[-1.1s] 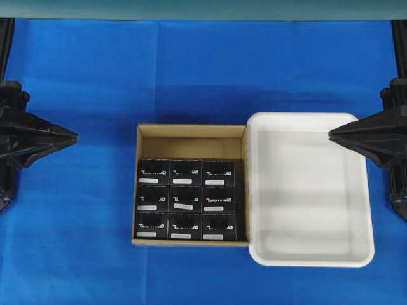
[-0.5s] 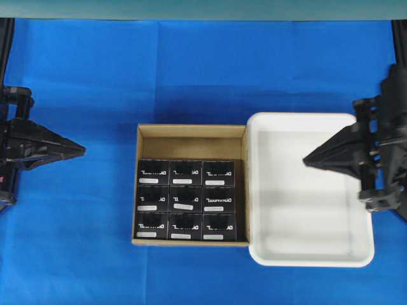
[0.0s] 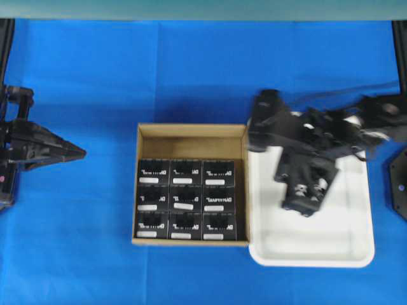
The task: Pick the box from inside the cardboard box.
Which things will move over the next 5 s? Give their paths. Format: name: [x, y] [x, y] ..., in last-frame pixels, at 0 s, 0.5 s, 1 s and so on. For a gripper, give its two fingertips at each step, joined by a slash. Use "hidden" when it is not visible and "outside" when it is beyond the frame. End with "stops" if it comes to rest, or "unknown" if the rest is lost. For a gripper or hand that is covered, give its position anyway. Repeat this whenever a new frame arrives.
small black box with white label: [219, 173] [219, 173] [219, 173] [219, 173] [219, 172] [220, 165] [220, 161] [220, 162] [221, 155] [223, 139] [250, 125]
robot's left gripper: [72, 146]/[72, 146] [78, 151]/[78, 152] [78, 153]/[78, 153] [78, 153]/[78, 153] [78, 153]/[78, 153] [78, 153]/[78, 154] [77, 152]/[77, 152] [82, 154]/[82, 154] stops
robot's right gripper: [274, 181]/[274, 180] [231, 177]/[231, 176] [221, 171]/[220, 163] [213, 188]/[210, 147] [214, 192]/[212, 152] [217, 183]/[216, 145] [216, 185]/[215, 146] [215, 186]/[214, 148] [215, 186]/[214, 161] [212, 166]/[212, 140] [245, 133]/[246, 104]

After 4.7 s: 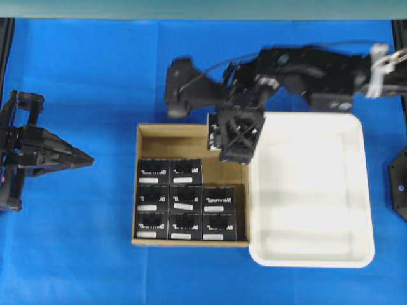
small black box with white label: [225, 132] [271, 119] [276, 129] [278, 140] [276, 143] stops
robot's left gripper: [82, 154]/[82, 154] [82, 153]/[82, 153] [82, 153]/[82, 153] [82, 152]/[82, 153] [82, 152]/[82, 152] [82, 152]/[82, 152] [82, 151]/[82, 151] [82, 152]/[82, 152] [82, 152]/[82, 152] [79, 151]/[79, 151] [71, 146]/[71, 146]
robot's right gripper: [221, 146]/[221, 119] [266, 135]/[266, 106] [284, 147]/[284, 121] [275, 154]/[274, 129] [274, 157]/[273, 132] [272, 157]/[271, 133] [270, 163]/[271, 126] [269, 159]/[271, 122] [269, 134]/[275, 91] [286, 138]/[290, 89] [313, 148]/[312, 94]

